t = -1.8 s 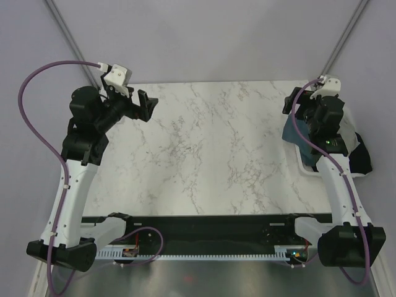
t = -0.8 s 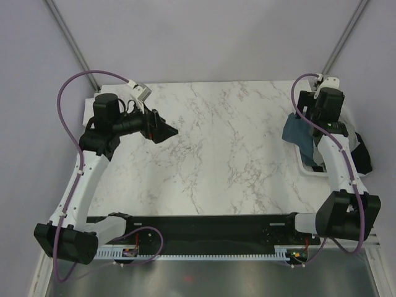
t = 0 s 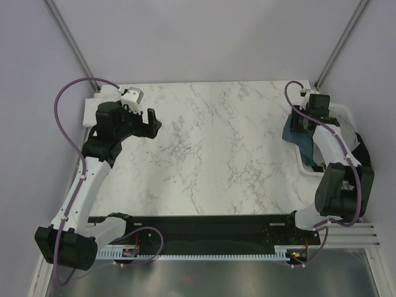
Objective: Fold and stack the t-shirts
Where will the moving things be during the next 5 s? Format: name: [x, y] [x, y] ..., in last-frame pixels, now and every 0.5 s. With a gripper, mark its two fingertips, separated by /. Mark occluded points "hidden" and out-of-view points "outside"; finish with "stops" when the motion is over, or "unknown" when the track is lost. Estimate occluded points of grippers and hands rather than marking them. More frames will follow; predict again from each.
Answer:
blue t-shirt: [303, 138] [303, 137] [303, 102] [266, 122] [246, 158] [244, 170] [238, 167] [210, 123] [204, 155] [205, 163] [205, 163]
robot's left gripper: [141, 117]/[160, 123] [139, 118]/[159, 123] [142, 129]/[161, 133] [141, 127]/[160, 131] [153, 133]/[169, 138] [176, 140]/[186, 142] [172, 138]/[183, 143] [155, 132]/[168, 135] [153, 129]/[166, 132] [152, 133]/[166, 135] [147, 132]/[161, 134]
robot's right gripper: [290, 127]/[299, 128] [296, 126]/[296, 126] [314, 58]/[314, 58] [291, 57]/[291, 57] [270, 128]/[280, 125] [254, 136]/[262, 135] [241, 135]/[241, 135] [211, 103]/[211, 103] [226, 138]/[232, 128] [217, 141]/[223, 134] [211, 144]/[218, 138]

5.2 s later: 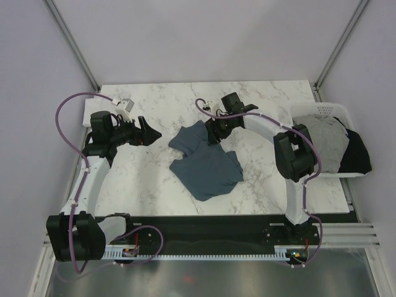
blue t-shirt: [205, 163] [205, 163] [205, 163] [205, 163] [205, 163] [205, 163] [206, 160] [209, 147] [211, 150] stops
robot's left gripper: [147, 132]/[160, 134] [146, 133]/[159, 134] [146, 134]/[159, 134] [147, 135]/[160, 136] [147, 135]/[160, 136] [145, 135]/[158, 135] [145, 134]/[158, 135] [146, 136]/[159, 136] [164, 126]/[174, 123] [172, 117]/[183, 116] [181, 123]/[186, 123]
robot's right gripper: [208, 144]/[215, 138] [208, 146]/[208, 145] [212, 116]/[212, 116] [208, 133]/[215, 126] [208, 146]/[214, 140] [207, 148]/[210, 144] [209, 135]/[209, 135] [213, 97]/[213, 97] [239, 165]/[239, 165] [244, 163]/[244, 163] [245, 162]/[245, 162]

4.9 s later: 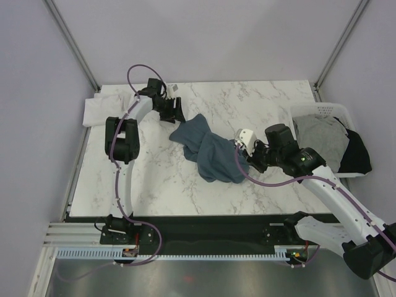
blue t-shirt: [211, 152] [207, 150] [185, 129] [193, 137] [198, 141] stops
robot's left gripper: [176, 122]/[185, 122] [182, 126]/[182, 126] [148, 78]/[148, 78] [148, 129]/[148, 129] [153, 141]/[153, 141] [151, 144]/[151, 144] [151, 144]/[151, 144] [149, 144]/[149, 144] [148, 142]/[148, 142] [146, 137]/[146, 137] [147, 138]/[147, 138]
robot's right gripper: [244, 162]/[244, 162] [246, 159]/[246, 159] [255, 124]/[255, 124] [252, 135]/[256, 130] [229, 128]/[234, 122] [208, 143]/[213, 136] [207, 136]/[212, 129] [210, 131]/[210, 131] [224, 96]/[224, 96] [219, 117]/[219, 117] [204, 135]/[204, 135]

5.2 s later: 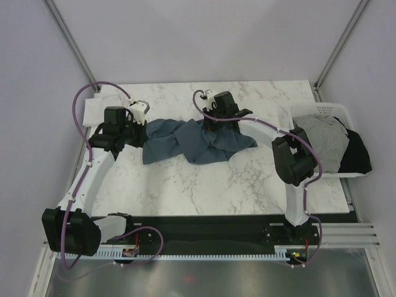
robot's left gripper: [147, 138]/[147, 138] [148, 138]/[148, 138] [147, 138]/[147, 138] [146, 139]/[146, 139] [145, 139]/[145, 140] [144, 139]/[145, 140] [144, 140]/[145, 140] [144, 141]/[144, 141] [144, 141]/[145, 141] [146, 141]/[148, 142] [139, 147]/[153, 150]
robot's right gripper: [204, 127]/[204, 127] [203, 119]/[208, 114] [202, 133]/[206, 125] [191, 159]/[191, 149] [186, 152]/[186, 142] [191, 156]/[190, 147] [192, 157]/[191, 150] [191, 153]/[191, 153] [202, 120]/[202, 120] [244, 137]/[244, 137] [255, 118]/[255, 118]

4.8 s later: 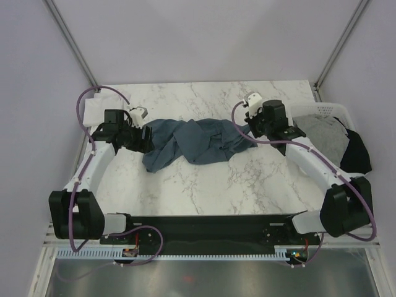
blue t-shirt: [197, 142] [198, 141] [198, 141] [201, 126] [202, 130] [203, 140] [204, 149] stops
robot's left gripper: [140, 144]/[153, 147] [139, 153]/[152, 155] [148, 156]/[148, 156] [128, 100]/[128, 100] [112, 95]/[112, 95] [117, 113]/[117, 113] [141, 123]/[141, 123] [129, 122]/[146, 129] [141, 164]/[149, 174] [145, 171]/[152, 180] [148, 172]/[153, 179]
robot's right gripper: [250, 125]/[250, 125] [260, 117]/[260, 117] [262, 116]/[262, 116] [277, 85]/[277, 85] [299, 58]/[299, 58] [290, 79]/[290, 79] [260, 103]/[260, 103] [262, 97]/[262, 97] [262, 99]/[262, 99] stops

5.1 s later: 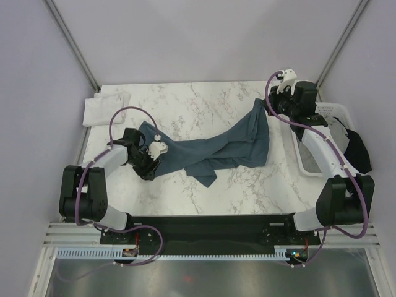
blue t-shirt: [207, 150] [207, 150] [209, 148] [214, 131] [221, 113] [220, 116] [221, 128] [222, 134] [223, 140] [210, 156] [209, 143]
robot's left gripper: [148, 173]/[153, 179] [149, 173]/[152, 176] [149, 170]/[149, 170] [133, 110]/[133, 110] [103, 76]/[103, 76] [89, 61]/[89, 61] [92, 77]/[92, 77] [49, 73]/[49, 73] [98, 57]/[98, 57] [144, 97]/[144, 97] [148, 90]/[148, 90]
robot's right gripper: [262, 102]/[262, 102] [262, 103]/[262, 103] [262, 102]/[262, 102] [285, 65]/[285, 65] [331, 39]/[331, 39] [353, 33]/[353, 33] [343, 42]/[343, 42] outside [353, 9]/[353, 9] [277, 80]/[277, 80] [270, 69]/[270, 69]

